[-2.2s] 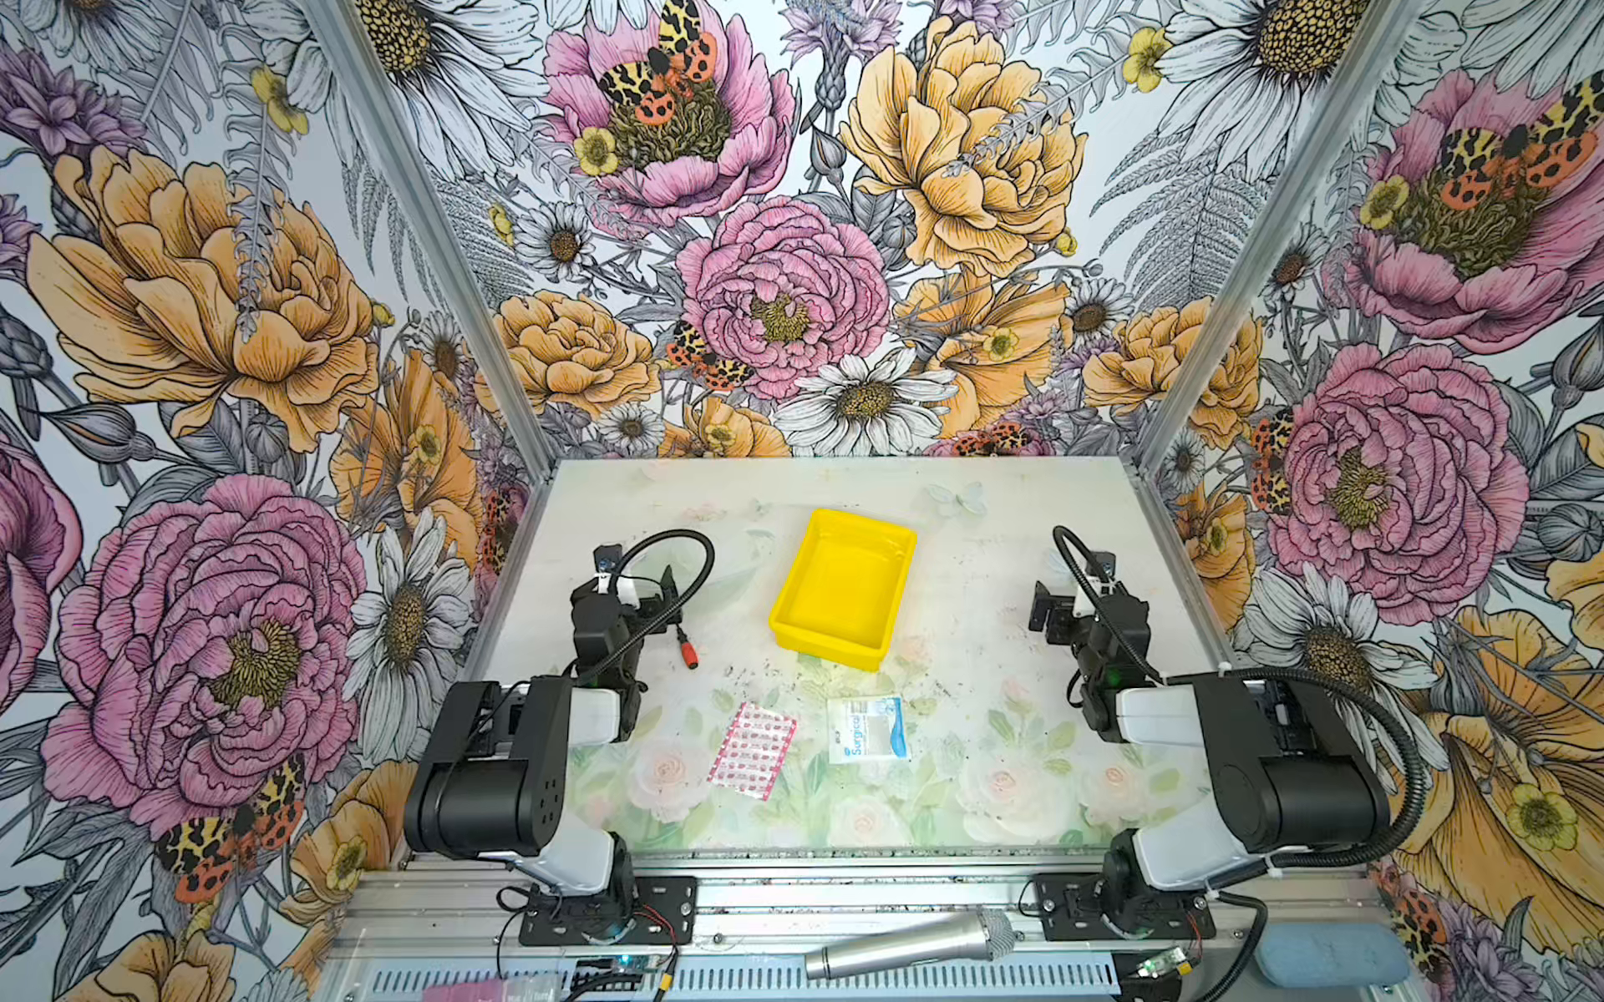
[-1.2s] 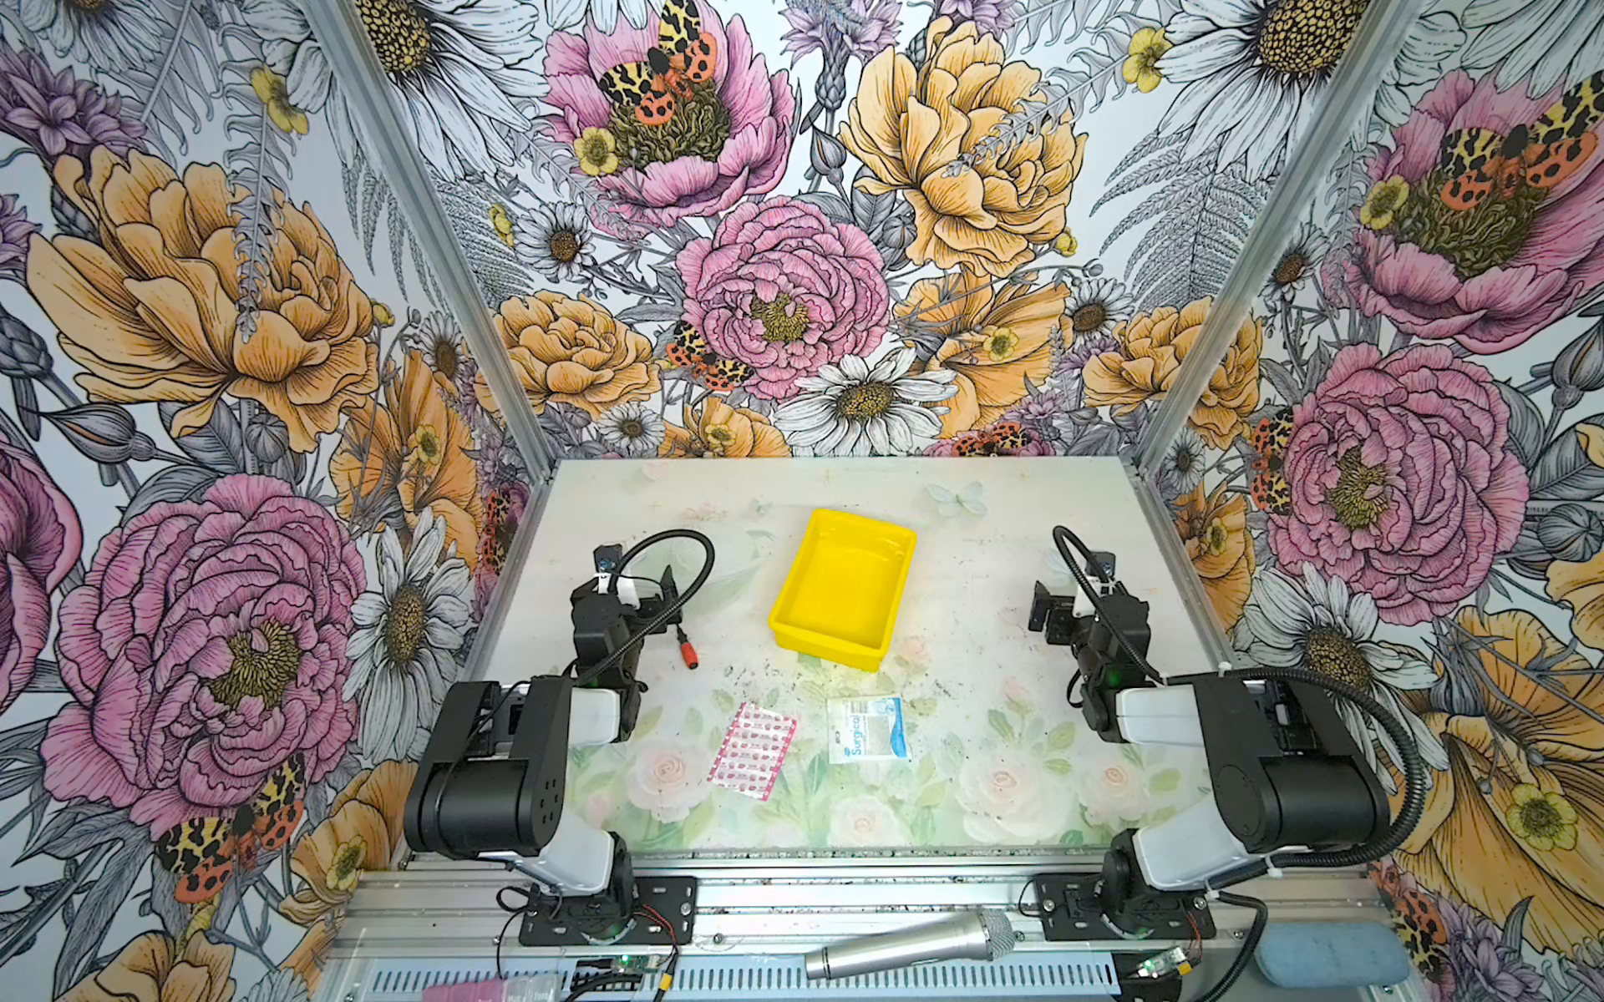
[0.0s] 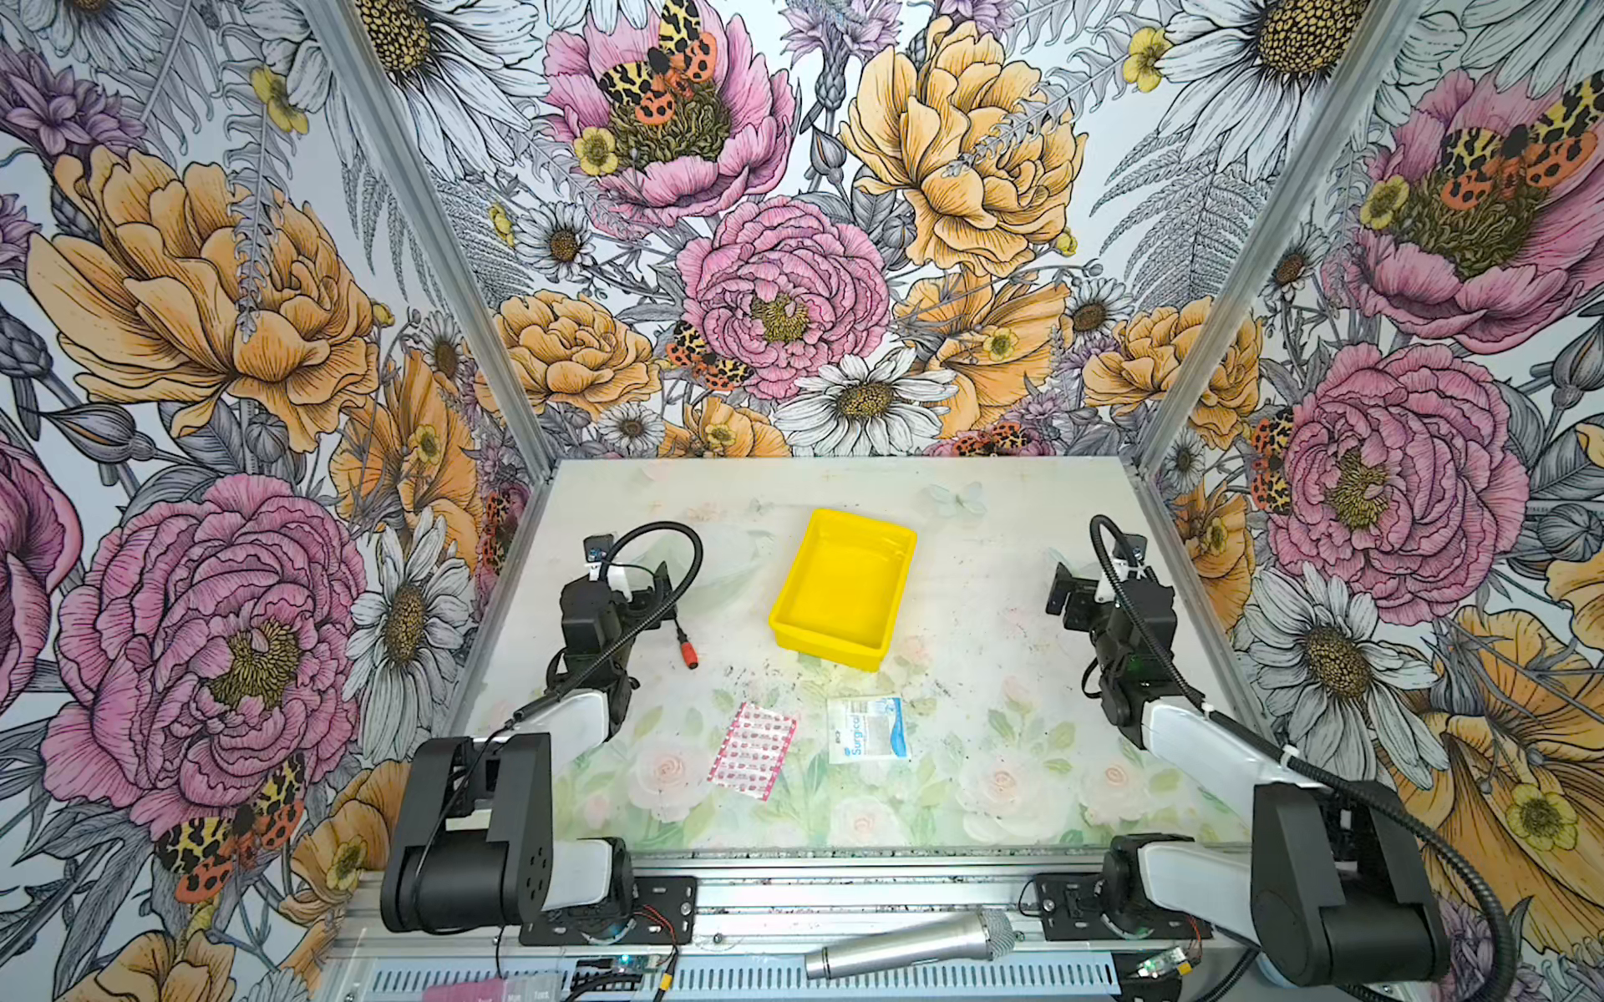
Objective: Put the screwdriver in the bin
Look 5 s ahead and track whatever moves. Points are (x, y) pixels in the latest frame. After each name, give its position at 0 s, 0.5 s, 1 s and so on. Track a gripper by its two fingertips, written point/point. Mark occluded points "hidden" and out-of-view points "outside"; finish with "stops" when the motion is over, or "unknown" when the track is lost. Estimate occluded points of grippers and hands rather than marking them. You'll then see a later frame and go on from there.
left gripper: (601, 564)/(664, 561) (587, 573)/(650, 570) (589, 604)/(651, 599) (605, 631)/(664, 617) (642, 638)/(693, 621) (663, 650)/(706, 635) (673, 653)/(700, 644) (680, 651)/(695, 646) (696, 626)/(711, 621) (735, 567)/(750, 565) (795, 577)/(810, 578)
right gripper: (1060, 564)/(1120, 566) (1044, 585)/(1104, 587) (1012, 600)/(1070, 605) (951, 602)/(1007, 603) (891, 604)/(943, 596) (864, 606)/(912, 594) (857, 610)/(902, 595) (859, 604)/(904, 589) (872, 586)/(920, 574) (895, 560)/(948, 558) (919, 567)/(972, 570)

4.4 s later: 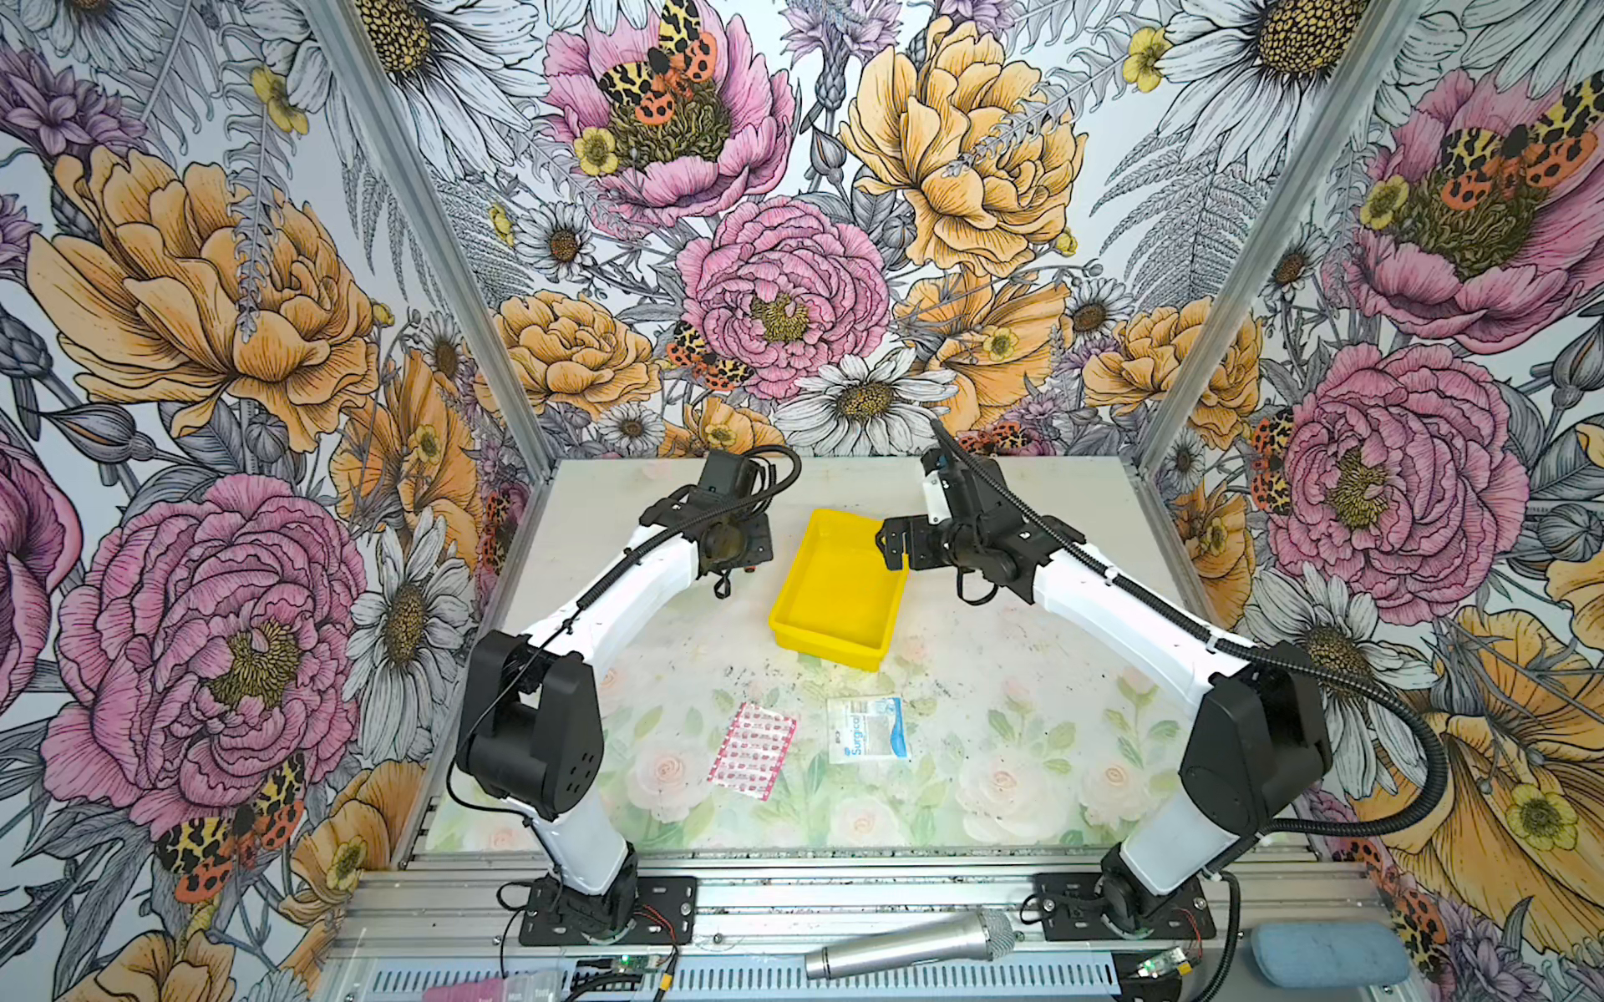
left gripper: (727, 566)/(742, 564) (787, 576)/(802, 576) (835, 586)/(850, 589) (834, 597)/(850, 600) (831, 600)/(853, 603) (818, 594)/(852, 599) (761, 587)/(803, 591) (651, 601)/(704, 601) (612, 619)/(671, 617) (602, 607)/(664, 603) (597, 579)/(658, 576)
right gripper: (892, 559)/(945, 556) (916, 566)/(969, 569) (935, 572)/(988, 580) (938, 574)/(991, 584) (941, 573)/(994, 583) (948, 574)/(1003, 584) (971, 583)/(1026, 594) (1028, 597)/(1086, 609) (1061, 629)/(1122, 636) (1053, 632)/(1115, 634) (1049, 608)/(1109, 611)

